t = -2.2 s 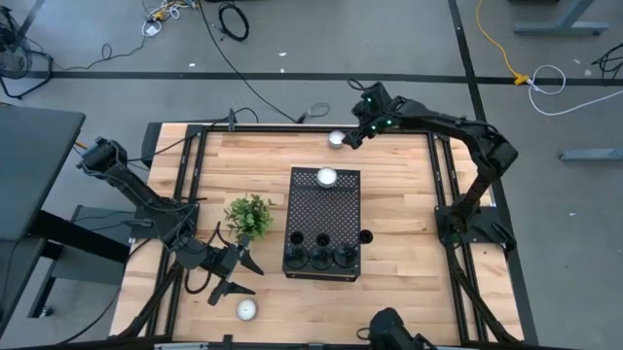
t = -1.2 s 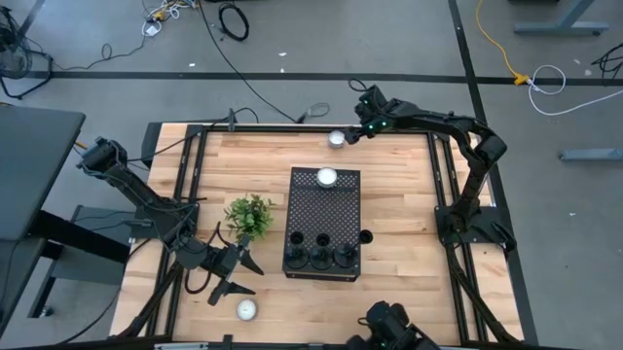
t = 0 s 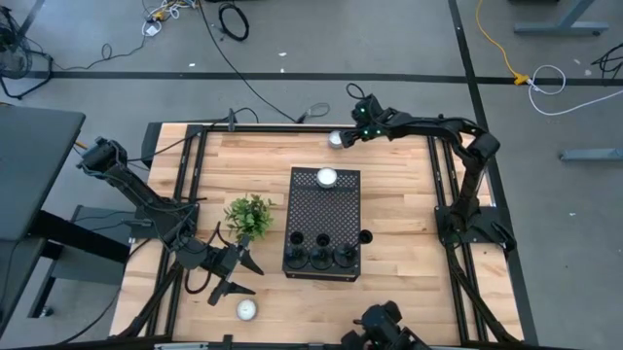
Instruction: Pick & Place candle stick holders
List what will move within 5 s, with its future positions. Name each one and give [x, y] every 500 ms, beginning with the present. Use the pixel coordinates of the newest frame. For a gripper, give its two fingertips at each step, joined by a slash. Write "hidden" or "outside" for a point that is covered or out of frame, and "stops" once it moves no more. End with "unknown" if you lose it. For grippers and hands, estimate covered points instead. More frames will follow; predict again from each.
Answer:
robot's right gripper: [341, 138]/[357, 132] [339, 136]/[353, 130] [341, 137]/[355, 132] [342, 136]/[357, 131] [342, 136]/[355, 130] [339, 136]/[351, 130] [335, 137]/[347, 131] [339, 139]/[351, 132] [339, 137]/[343, 135] stops

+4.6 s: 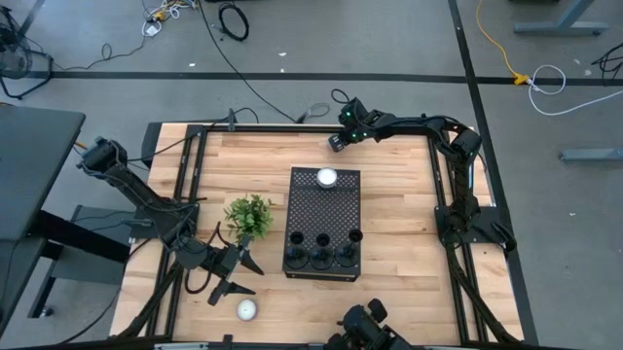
white candle in glass cup: [336, 142] [337, 140] [346, 142] [360, 150] [373, 165] [364, 172] [355, 180] [348, 179] stops
robot's right gripper: [339, 138]/[340, 137] [341, 137]/[341, 137] [352, 136]/[352, 136] [365, 143]/[365, 143] [381, 158]/[381, 158] [376, 170]/[376, 170] [360, 171]/[360, 171] [353, 170]/[353, 170] [349, 171]/[349, 170] [349, 172]/[351, 168] [349, 170]/[352, 163]

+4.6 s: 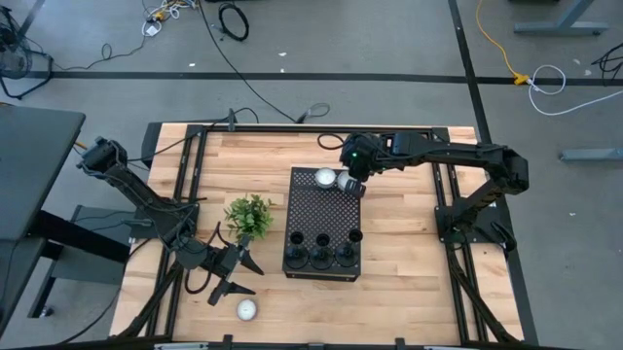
robot's left gripper: [265, 275]/[256, 294] [265, 275]/[256, 294] [265, 275]/[256, 294] [265, 275]/[256, 294] [252, 296]/[238, 312] [271, 261]/[265, 280] [275, 242]/[271, 261] [274, 247]/[270, 267] [253, 252]/[250, 272] [245, 278]/[245, 296] [235, 291]/[240, 307]
robot's right gripper: [349, 171]/[351, 166] [350, 169]/[352, 162] [355, 158]/[358, 151] [359, 146]/[362, 139] [367, 140]/[370, 133] [365, 148]/[367, 141] [373, 184]/[372, 176] [380, 212]/[378, 203] [377, 212]/[376, 205] [378, 203]/[377, 196] [378, 203]/[377, 196]

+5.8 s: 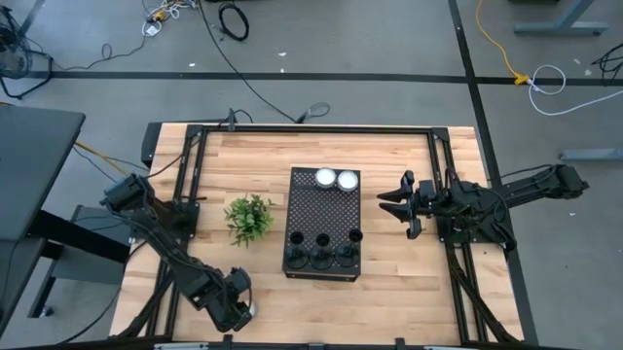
white candle in glass cup: [247, 309] [247, 309] [247, 309] [247, 309] [247, 309] [246, 309] [245, 306] [254, 281] [259, 225] [272, 194] [287, 177]
robot's left gripper: [234, 297]/[243, 311] [236, 299]/[243, 309] [238, 300]/[243, 308] [238, 304]/[243, 311] [239, 303]/[243, 309] [241, 306]/[242, 307] [241, 305]/[241, 306] [251, 276]/[251, 276] [251, 216]/[251, 216] [268, 181]/[268, 181] [283, 170]/[283, 170]

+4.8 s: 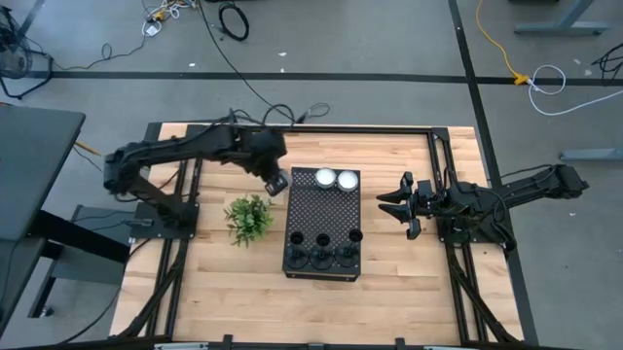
white candle in glass cup: [281, 179] [296, 175] [299, 176] stops
robot's left gripper: [276, 172]/[276, 172] [289, 168]/[289, 168] [294, 168]/[294, 168] [297, 167]/[298, 168] [297, 167]/[299, 170] [291, 166]/[294, 170] [284, 162]/[285, 167] [265, 193]/[265, 199] [250, 204]/[250, 210] [251, 209]/[250, 215] [243, 216]/[241, 223]
robot's right gripper: [377, 205]/[376, 198] [377, 205]/[376, 197] [377, 204]/[376, 197] [377, 204]/[376, 197] [377, 204]/[376, 197] [377, 204]/[376, 197] [378, 193]/[379, 186] [384, 205]/[383, 198] [392, 197]/[393, 190] [388, 201]/[389, 195] [387, 208]/[388, 201]

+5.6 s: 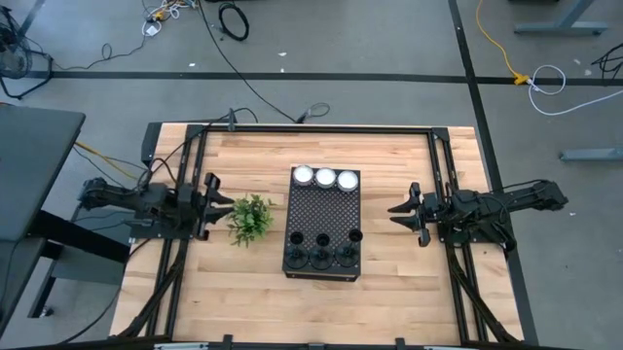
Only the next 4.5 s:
robot's left gripper: [236, 201]/[235, 208] [235, 202]/[233, 208] [235, 199]/[234, 205] [236, 189]/[235, 195] [236, 179]/[236, 185] stops

